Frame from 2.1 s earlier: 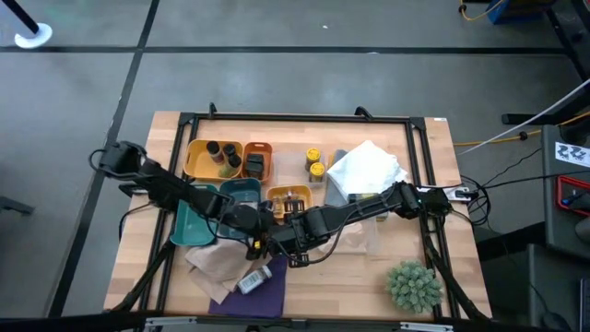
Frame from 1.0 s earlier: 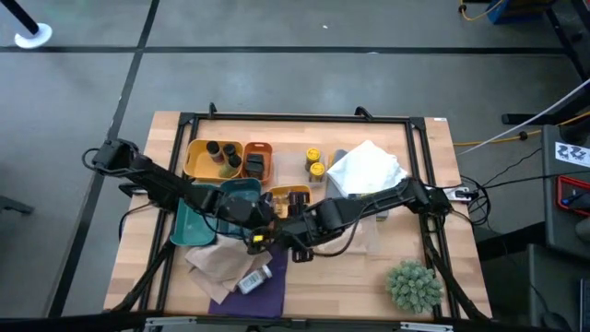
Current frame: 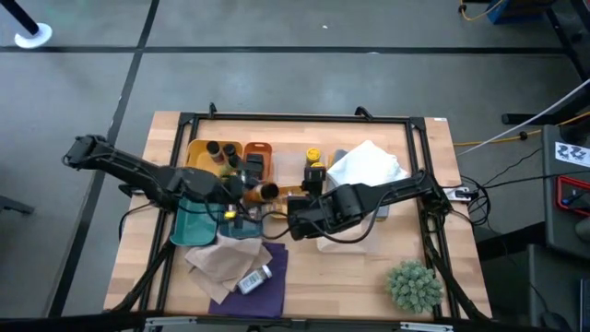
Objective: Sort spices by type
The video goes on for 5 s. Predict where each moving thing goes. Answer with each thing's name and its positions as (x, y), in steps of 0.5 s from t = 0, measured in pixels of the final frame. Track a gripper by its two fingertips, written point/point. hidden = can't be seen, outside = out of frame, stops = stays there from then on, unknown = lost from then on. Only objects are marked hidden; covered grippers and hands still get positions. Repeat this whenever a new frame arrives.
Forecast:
orange spice bottle with black cap: (261, 193) (230, 152) (220, 157) (220, 158) (221, 159) (224, 161) (226, 164) (226, 165) (227, 165) (224, 166) (216, 167)
robot's left gripper: (273, 189)/(273, 201) (237, 146)/(243, 155) (222, 152)/(229, 158) (219, 154)/(227, 160) (222, 154)/(229, 160) (226, 156)/(233, 163) (227, 157)/(234, 165) (225, 157)/(233, 166) (224, 157)/(233, 166) (214, 152)/(223, 157) (209, 152)/(219, 155)
robot's right gripper: (301, 201)/(302, 186) (308, 186)/(310, 171) (278, 164)/(282, 150) (258, 128)/(264, 117) (243, 132)/(249, 121) (233, 148)/(237, 137) (230, 153)/(235, 142) (229, 159)/(232, 149) (229, 162)/(230, 154) (239, 150)/(241, 141) (248, 142)/(250, 133)

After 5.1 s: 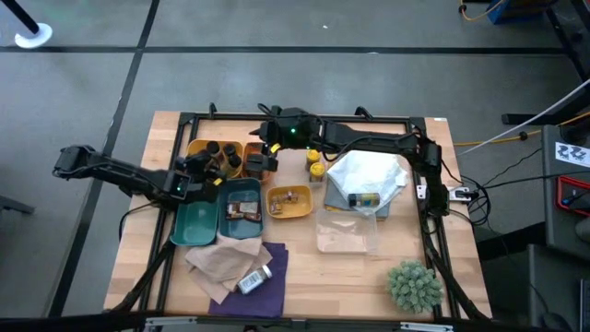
robot's left gripper: (208, 153)/(218, 156) (210, 157)/(220, 161) (216, 160)/(228, 167) (214, 158)/(227, 165) (219, 149)/(231, 159) (239, 188)/(243, 200) (251, 246)/(245, 261) (256, 283)/(248, 300) (261, 276)/(259, 294) (257, 268)/(258, 285) (257, 271)/(258, 288)
robot's right gripper: (249, 142)/(251, 133) (249, 142)/(251, 133) (250, 143)/(252, 134) (253, 145)/(254, 137) (253, 153)/(255, 144) (263, 199)/(262, 189) (271, 248)/(270, 238) (281, 282)/(281, 271) (282, 283)/(282, 272) stops

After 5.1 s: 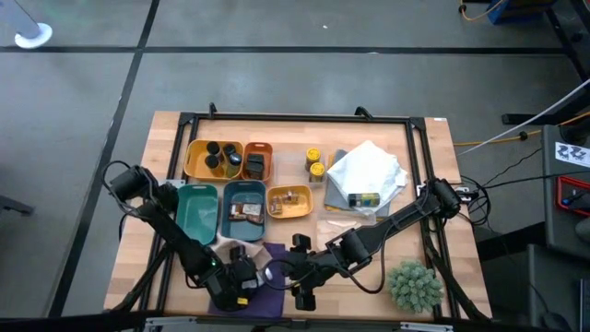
spice bottle with white cap: (254, 279) (251, 279) (254, 282) (247, 253) (236, 224) (228, 211) (219, 207) (210, 205) (203, 204) (202, 208) (203, 217)
robot's left gripper: (257, 273)/(258, 290) (251, 272)/(251, 288) (254, 279)/(254, 292) (252, 256)/(252, 270) (230, 211)/(235, 223) (228, 205)/(232, 217) (228, 204)/(234, 216) (228, 201)/(234, 212) (205, 192)/(215, 198) (203, 197)/(213, 204) (203, 208)/(214, 213)
robot's right gripper: (281, 287)/(281, 268) (281, 287)/(281, 268) (282, 286)/(281, 267) (288, 251)/(291, 232) (261, 215)/(265, 198) (236, 202)/(241, 186) (229, 203)/(234, 186) (234, 202)/(238, 185) (251, 196)/(253, 179) (259, 199)/(261, 182) (261, 201)/(262, 184)

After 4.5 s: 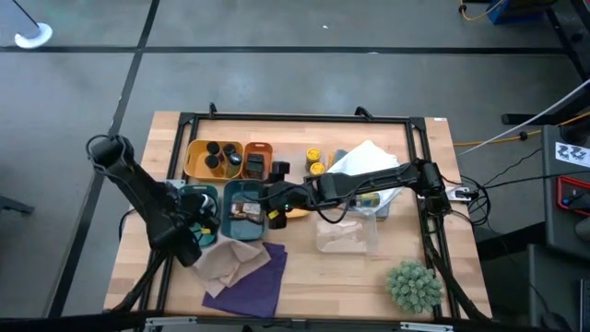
spice bottle with white cap: (202, 208) (203, 217) (205, 221) stops
robot's left gripper: (203, 197)/(213, 204) (203, 208)/(214, 213) (206, 213)/(216, 219) (206, 214)/(217, 220) (204, 214)/(217, 221) (203, 211)/(214, 221) (205, 205)/(214, 215) (208, 200)/(217, 212) stops
robot's right gripper: (259, 199)/(261, 182) (261, 201)/(262, 184) (261, 201)/(262, 184) (261, 201)/(262, 184) (263, 200)/(264, 183) (286, 195)/(288, 178) (341, 194)/(343, 177) (363, 205)/(365, 192) (364, 201)/(366, 192) (362, 202)/(365, 191) (361, 205)/(362, 189)

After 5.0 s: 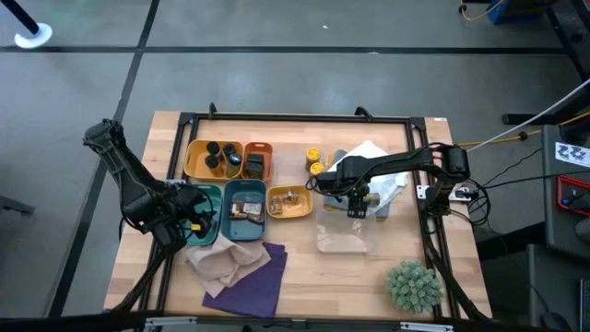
green spice bottle with dark label: (364, 199) (364, 199) (365, 197) hidden hidden hidden hidden hidden (261, 210) (256, 205) (244, 190)
robot's left gripper: (208, 200)/(217, 211) (208, 200)/(217, 211) (208, 200)/(217, 211) (215, 195)/(223, 207) (224, 189)/(232, 204) (255, 195)/(259, 212) (276, 201)/(277, 219) (277, 200)/(278, 218) (277, 203)/(278, 216) (272, 199)/(273, 213) (251, 179)/(255, 191)
robot's right gripper: (361, 205)/(363, 188) (360, 207)/(360, 192) (361, 205)/(361, 193) (360, 199)/(360, 188) (339, 203)/(340, 190) (301, 213)/(301, 200) (280, 219)/(279, 205) (277, 219)/(276, 205) (276, 219)/(276, 205) (275, 221)/(274, 200) (292, 199)/(293, 175)

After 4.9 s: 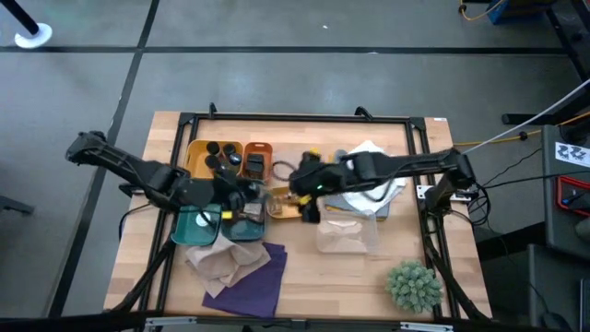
green spice bottle with dark label: (244, 190) hidden hidden hidden hidden hidden hidden hidden (200, 132) (200, 134) hidden
large yellow bin: (213, 160) (212, 161) (212, 161) (211, 161) (211, 159) (210, 156) (210, 151) (210, 141) stops
robot's left gripper: (256, 184)/(259, 197) (218, 158)/(225, 167) (209, 162)/(218, 169) (215, 167)/(224, 174) (217, 169)/(226, 176) (216, 165)/(225, 173) (215, 160)/(224, 167) (216, 152)/(225, 159) (215, 144)/(225, 151) (205, 135)/(216, 140) (201, 137)/(212, 141)
robot's right gripper: (287, 206)/(288, 183) (310, 191)/(311, 167) (330, 181)/(333, 156) (334, 185)/(338, 163) (338, 191)/(344, 172) stops

